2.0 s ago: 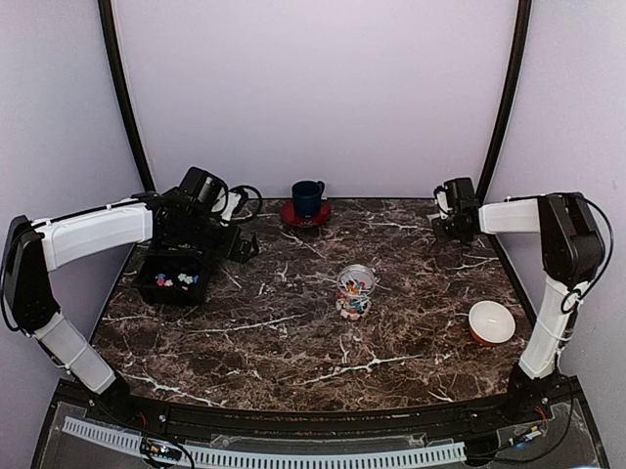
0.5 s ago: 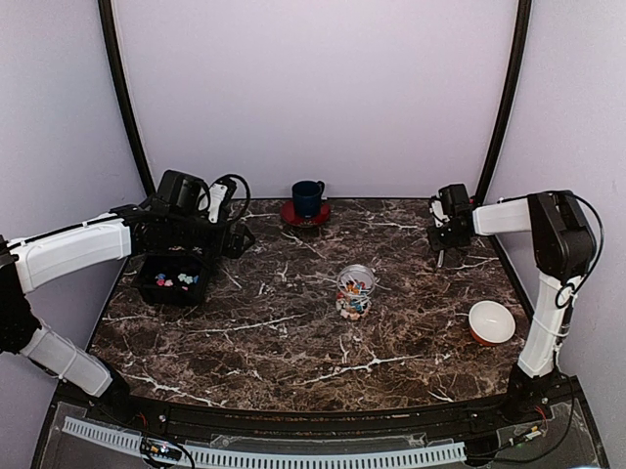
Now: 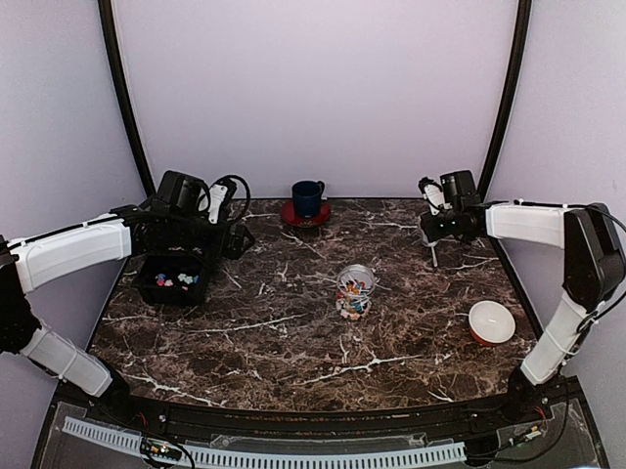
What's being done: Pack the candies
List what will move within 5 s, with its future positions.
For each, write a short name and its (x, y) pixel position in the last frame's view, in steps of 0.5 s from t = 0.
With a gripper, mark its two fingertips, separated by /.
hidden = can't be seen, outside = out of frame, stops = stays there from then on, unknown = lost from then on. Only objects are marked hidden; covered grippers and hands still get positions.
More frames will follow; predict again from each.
round silver jar lid: (356, 277) (356, 277) (356, 277) (356, 277) (356, 277) (356, 277) (361, 274) (367, 269) (380, 249) (385, 244) (386, 245)
robot's left gripper: (221, 230)/(253, 241) (221, 230)/(253, 242) (221, 230)/(253, 242) (221, 230)/(253, 242) (222, 231)/(254, 242) (223, 232)/(255, 244) (223, 232)/(255, 244) (223, 233)/(255, 244) (223, 233)/(255, 244) (241, 226)/(269, 236) (245, 238)/(272, 248)
robot's right gripper: (423, 225)/(436, 220) (382, 231)/(396, 227) (369, 255)/(379, 255) (367, 267)/(375, 268) (368, 272)/(374, 273) (372, 275)/(375, 276) (373, 278)/(373, 278) (375, 273)/(375, 273) (391, 249)/(391, 249) (392, 218)/(392, 218) (387, 232)/(396, 225)

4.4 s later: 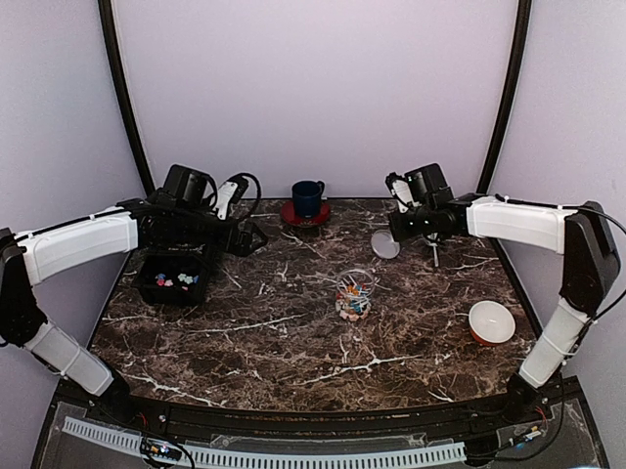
robot's left gripper: (238, 232)/(267, 241) (246, 232)/(273, 242) (244, 244)/(271, 254) (243, 242)/(270, 252) stops
robot's right gripper: (394, 223)/(394, 223) (390, 228)/(397, 223) (372, 244)/(384, 234) (379, 240)/(394, 232) (387, 249)/(403, 241) (389, 251)/(405, 243) (401, 239)/(415, 240) (403, 240)/(410, 243) (400, 246)/(405, 248) (400, 250)/(404, 252) (400, 253)/(400, 253)

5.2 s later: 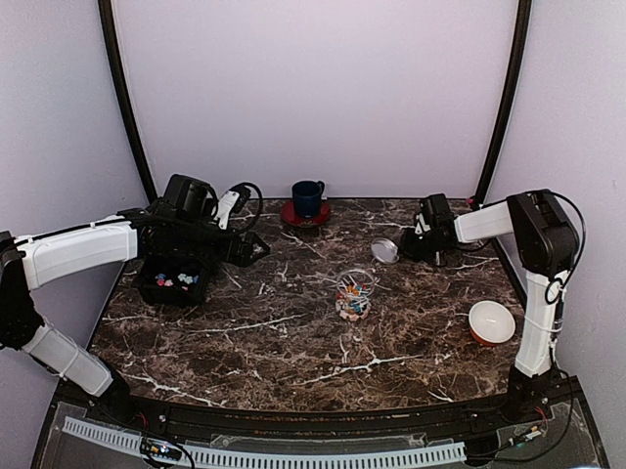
round silver jar lid: (385, 251) (375, 229) (359, 215) (325, 228) (308, 234) (308, 241) (308, 250) (307, 252) stops
robot's left gripper: (241, 240)/(269, 251) (243, 241)/(270, 252) (247, 241)/(272, 249) (258, 243)/(278, 248) (259, 244)/(276, 239) (266, 249)/(277, 227) (287, 258)/(294, 228) (293, 259)/(297, 231) (296, 255)/(298, 227) (296, 261)/(297, 235) (296, 260)/(296, 238)
robot's right gripper: (400, 253)/(400, 253) (400, 222)/(400, 222) (378, 205)/(378, 205) (338, 216)/(338, 216) (317, 228)/(317, 228) (312, 239)/(312, 239) (308, 245)/(308, 245) (306, 246)/(306, 246) (293, 262)/(293, 262) (292, 265)/(292, 265) (290, 267)/(290, 267)

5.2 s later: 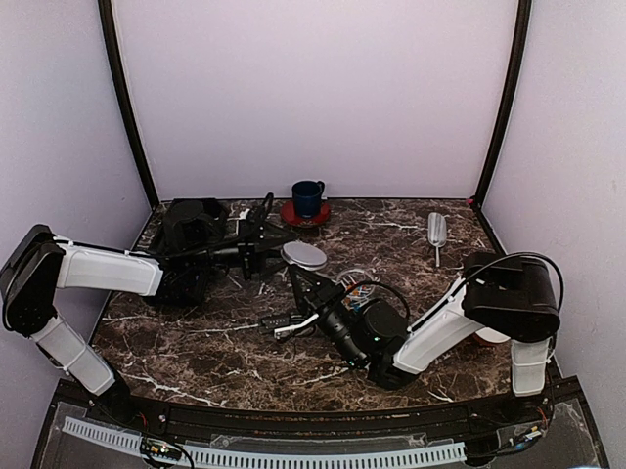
round silver jar lid: (304, 255) (273, 300) (244, 343) (245, 345) (246, 345) (246, 345) (246, 345) (246, 340) (247, 332) (248, 307) (260, 296)
robot's left gripper: (296, 258)/(296, 237) (296, 251)/(295, 241) (292, 257)/(292, 246) (236, 255)/(247, 235) (192, 242)/(214, 224) (188, 260)/(211, 242) (187, 261)/(210, 243) (188, 261)/(210, 242) (188, 259)/(210, 242) (194, 251)/(212, 250) (210, 235)/(218, 255)
robot's right gripper: (289, 269)/(289, 269) (289, 270)/(289, 270) (291, 270)/(291, 270) (292, 267)/(302, 248) (267, 361)/(259, 328) (261, 381)/(251, 357) (251, 371)/(247, 356) (250, 363)/(249, 356) (252, 361)/(252, 361) (247, 320)/(247, 320) (260, 306)/(260, 306)

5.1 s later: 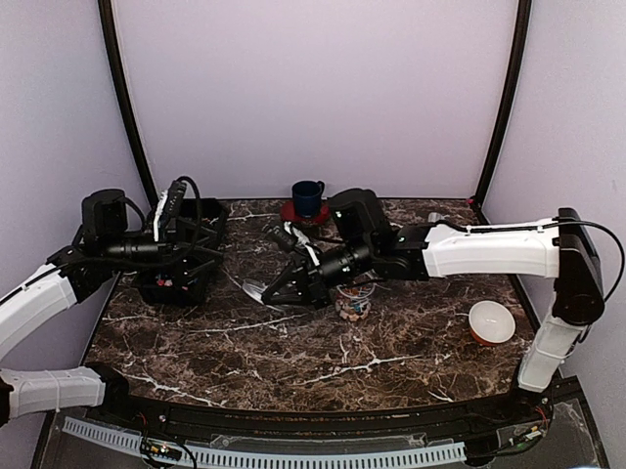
round silver jar lid: (262, 295) (291, 282) (292, 289) (292, 294) (293, 297) (297, 294) (308, 309) (342, 329) (393, 316) (400, 330) (403, 345)
robot's left gripper: (216, 236)/(222, 259) (264, 250)/(258, 288) (278, 277)/(272, 307) (277, 283)/(274, 298) (276, 290)/(274, 297) (280, 287)/(279, 292) (291, 309)/(293, 311) (331, 329)/(333, 329) (380, 315)/(383, 316) (390, 331)/(395, 333) (377, 320)/(399, 334)
robot's right gripper: (264, 300)/(264, 300) (293, 282)/(293, 282) (296, 284)/(296, 284) (299, 288)/(299, 288) (302, 288)/(297, 287) (315, 267)/(315, 259) (360, 224)/(372, 216) (392, 220)/(409, 213) (413, 208)/(432, 202) (418, 207)/(436, 201) (419, 207)/(438, 201)

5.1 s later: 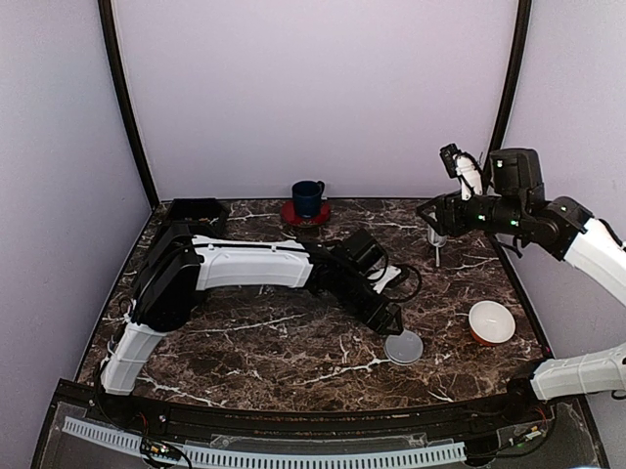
clear jar of candies: hidden hidden (359, 285) (347, 288) (336, 290) stops
robot's left gripper: (378, 318)/(400, 333) (356, 280)/(384, 300) (257, 257)/(290, 277) (230, 250)/(265, 266) (225, 257)/(258, 271) (229, 250)/(261, 263) stops
robot's right gripper: (419, 209)/(438, 203) (391, 231)/(417, 228) (366, 250)/(394, 254) (347, 275)/(372, 279) (327, 280)/(352, 276) (373, 293)/(400, 274) (385, 322)/(418, 306) (386, 344)/(420, 328) (387, 350)/(422, 335) stops

